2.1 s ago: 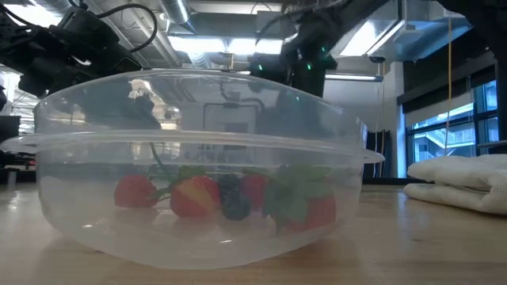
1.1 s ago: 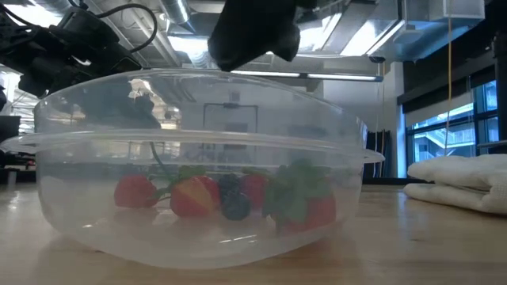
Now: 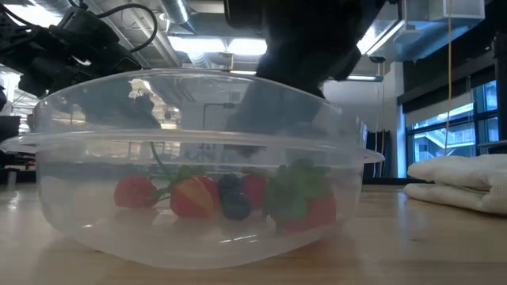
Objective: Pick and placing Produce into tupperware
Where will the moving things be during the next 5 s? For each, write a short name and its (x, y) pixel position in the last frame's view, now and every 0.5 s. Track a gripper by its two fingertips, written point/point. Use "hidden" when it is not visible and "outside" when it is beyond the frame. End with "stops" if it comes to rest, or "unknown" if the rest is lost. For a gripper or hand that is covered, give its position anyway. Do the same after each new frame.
robot's left gripper: (164, 132)/(152, 130) (164, 132)/(152, 130) (164, 132)/(152, 130) (164, 132)/(152, 130) (164, 132)/(152, 130) (164, 132)/(152, 129) (158, 141)/(146, 138) (158, 141)/(146, 138) (163, 136)/(153, 134) stops
robot's right gripper: (239, 142)/(241, 154) (239, 154)/(243, 165) (237, 150)/(243, 166) (233, 137)/(246, 172) (183, 54)/(202, 104) (250, 123)/(267, 136) (281, 134)/(293, 137) (301, 140)/(315, 144) (296, 151)/(313, 156) (295, 153)/(312, 156) (299, 161)/(317, 162)

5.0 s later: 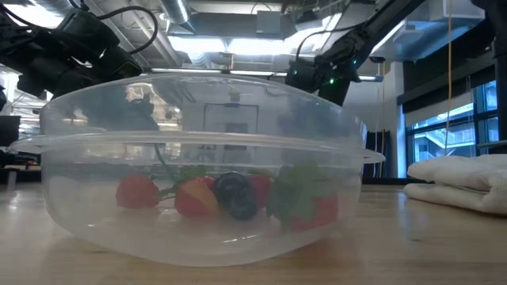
smooth dark grape: (234, 191) (234, 191) (234, 191) (234, 191) (234, 191) (234, 191) (234, 191) (234, 191) (245, 190) (257, 188) (251, 190)
large blackberry: hidden hidden hidden hidden hidden hidden hidden (221, 64) (186, 101) (143, 148) (141, 159)
robot's right gripper: (299, 161)/(317, 162) (306, 185)/(324, 183) (306, 186)/(324, 185) (305, 187)/(323, 186) (306, 187)/(318, 187) (308, 188)/(317, 187) (286, 161)/(293, 162) (223, 88)/(230, 97) (169, 74)/(177, 92) (113, 148)/(127, 167) (108, 141)/(126, 167)

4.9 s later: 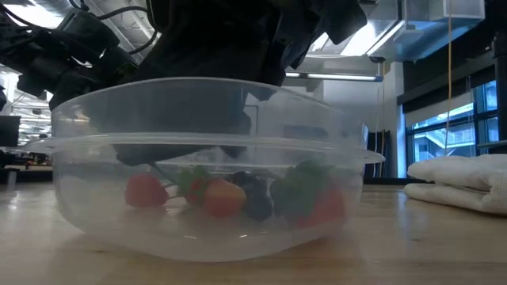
large blackberry: (141, 147) (140, 208) stops
robot's left gripper: (163, 136)/(153, 135) (163, 136)/(153, 135) (163, 136)/(153, 135) (163, 136)/(153, 134) (178, 114)/(171, 111) (180, 111)/(171, 109) (194, 102)/(185, 95) (235, 131)/(227, 132) (251, 160)/(243, 163) (248, 169)/(243, 172) (246, 184)/(240, 188)
robot's right gripper: (109, 142)/(125, 165) (108, 140)/(126, 167) outside/(202, 32) (299, 62)/(295, 75) (357, 117)/(353, 123) (378, 123)/(373, 132) (369, 105)/(363, 112) (365, 101)/(359, 107) (365, 102)/(360, 108) (366, 104)/(360, 109) (366, 107)/(360, 112)

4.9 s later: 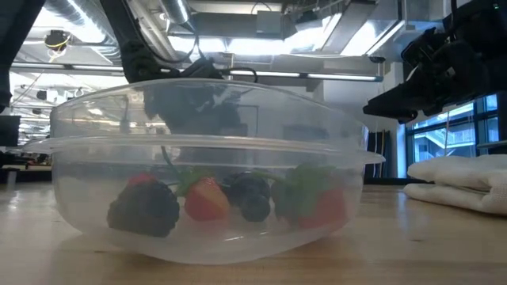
clear plastic tupperware: (207, 171) (207, 171) (207, 171) (207, 171) (207, 171) (207, 171) (207, 171) (207, 171) (207, 171) (196, 171) (189, 170)
smooth dark grape: (250, 191) (250, 191) (250, 191) (250, 191) (250, 191) (250, 191) (250, 191) (250, 191) (250, 191) (242, 189) (233, 187)
large blackberry: (143, 209) (143, 209) (143, 209) (143, 209) (143, 209) (143, 209) (143, 209) (143, 209) (143, 209) (149, 204) (152, 200)
dark red cherry: hidden hidden hidden hidden hidden hidden (237, 90) (227, 132) (215, 139) (198, 133) (191, 150)
robot's left gripper: (244, 182)/(238, 186) (248, 185)/(243, 190) (246, 187)/(242, 191) (245, 188)/(242, 191) (245, 187)/(243, 188) (255, 126)/(251, 126) (250, 71)/(239, 66) (245, 139)/(233, 136) (220, 152)/(209, 149) (196, 136)/(186, 132) (193, 175)/(181, 173)

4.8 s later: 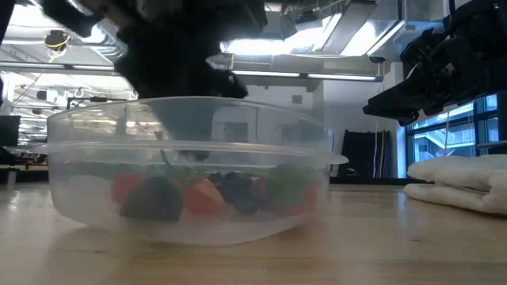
smooth dark grape: (234, 188) (231, 187) (223, 187) (215, 187) stops
dark red cherry: (193, 146) (189, 156) (186, 164) (183, 160) (161, 173) (146, 183) (141, 184) stops
robot's left gripper: (197, 150)/(186, 147) (195, 177)/(183, 176) (197, 178)/(182, 176) (202, 179)/(176, 176) (227, 110)/(206, 98) (275, 84)/(268, 79) (263, 108)/(263, 107) (263, 108)/(264, 107) (261, 114)/(262, 113) (261, 116)/(262, 115) (257, 123)/(255, 125)

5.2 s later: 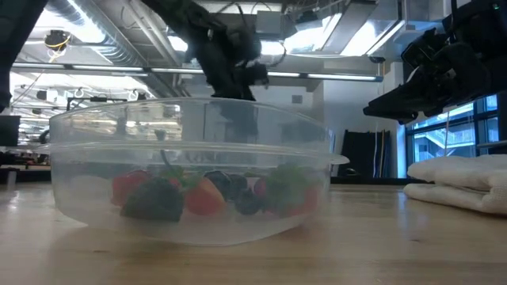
robot's left gripper: (258, 133)/(254, 134) (256, 173)/(247, 177) (252, 180)/(246, 183) (250, 180)/(245, 183) (252, 180)/(246, 185) (250, 182)/(246, 184) (250, 182)/(248, 183) (243, 171)/(240, 172) (247, 109)/(236, 105) (255, 77)/(237, 71) (268, 135)/(249, 132)

